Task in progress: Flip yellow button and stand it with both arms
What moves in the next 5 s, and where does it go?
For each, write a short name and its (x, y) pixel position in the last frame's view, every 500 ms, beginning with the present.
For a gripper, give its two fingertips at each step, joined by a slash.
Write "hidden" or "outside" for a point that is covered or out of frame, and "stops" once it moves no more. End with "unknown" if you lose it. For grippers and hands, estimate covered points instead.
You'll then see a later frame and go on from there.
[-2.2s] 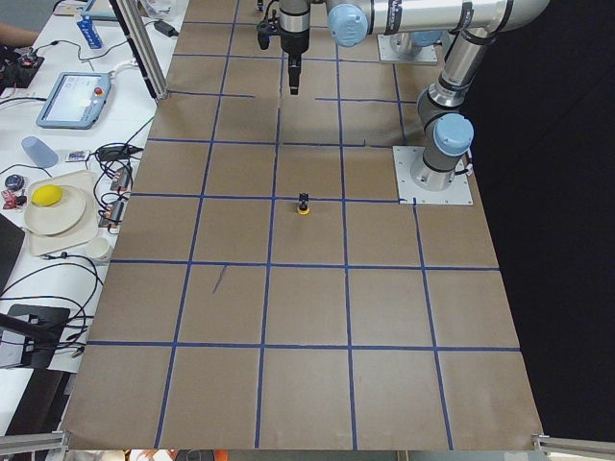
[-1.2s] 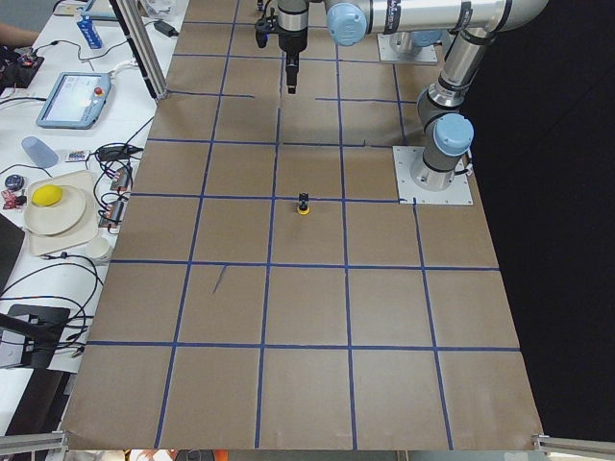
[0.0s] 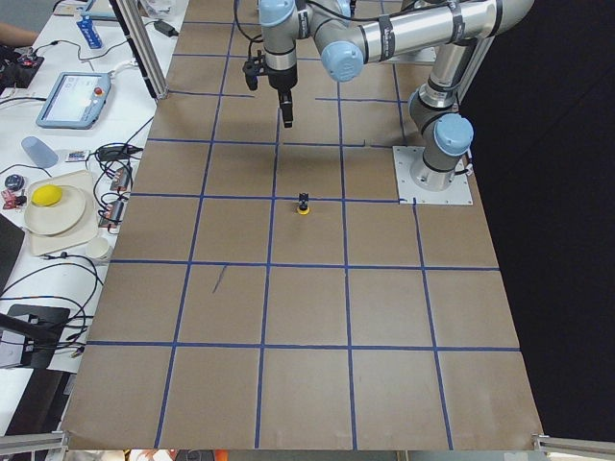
yellow button with black body: (304, 204) (304, 204) (304, 204) (304, 204) (304, 204) (304, 202) (304, 198) (304, 194) (304, 191) hidden hidden
robot's left gripper: (288, 129)/(285, 108) (291, 163)/(286, 140) (302, 191)/(299, 168) (305, 205)/(302, 183) (306, 211)/(305, 191) (307, 211)/(306, 195) (307, 210)/(307, 197) (309, 208)/(309, 198) (304, 182)/(303, 171) (286, 125)/(283, 114) (276, 53)/(269, 42)
robot's right gripper: (300, 1)/outside (300, 1)/outside (300, 1)/outside (300, 1)/outside (300, 1)/outside (300, 1)/outside (300, 1)/outside (300, 1)/outside outside outside outside

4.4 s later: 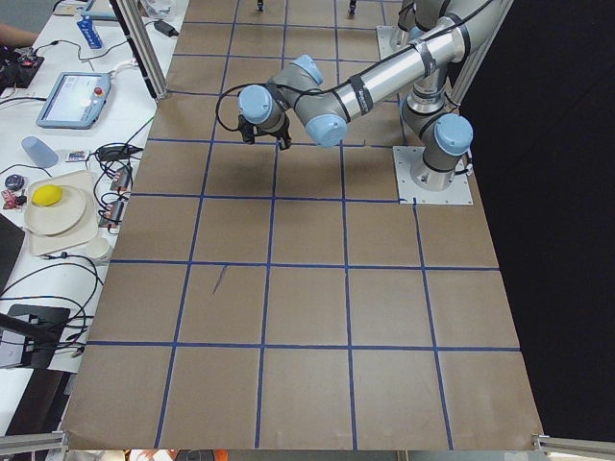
robot's left gripper: (289, 140)/(287, 128) (277, 66)/(271, 55) (276, 15)/(268, 5) (277, 4)/outside outside outside outside outside outside outside outside

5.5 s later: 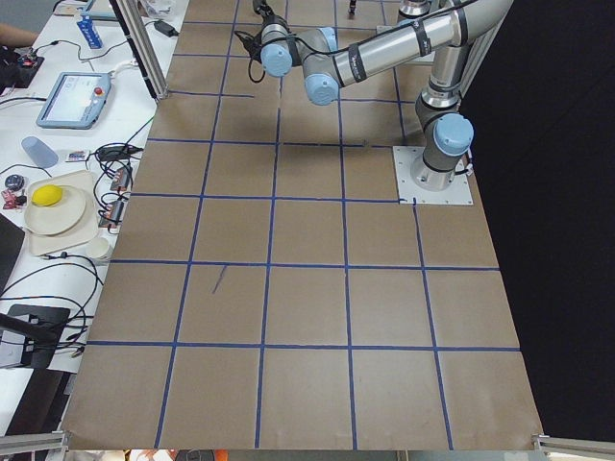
robot's left gripper: (284, 20)/outside (265, 62)/(247, 38) (266, 97)/(256, 74) (275, 93)/(272, 71) (281, 89)/(281, 68) (282, 93)/(284, 74) (286, 95)/(287, 75) (286, 96)/(286, 77) (284, 96)/(285, 76) (284, 93)/(285, 74) (286, 88)/(287, 69)
robot's right gripper: outside outside outside outside outside (303, 0)/outside (302, 0)/outside outside outside outside outside

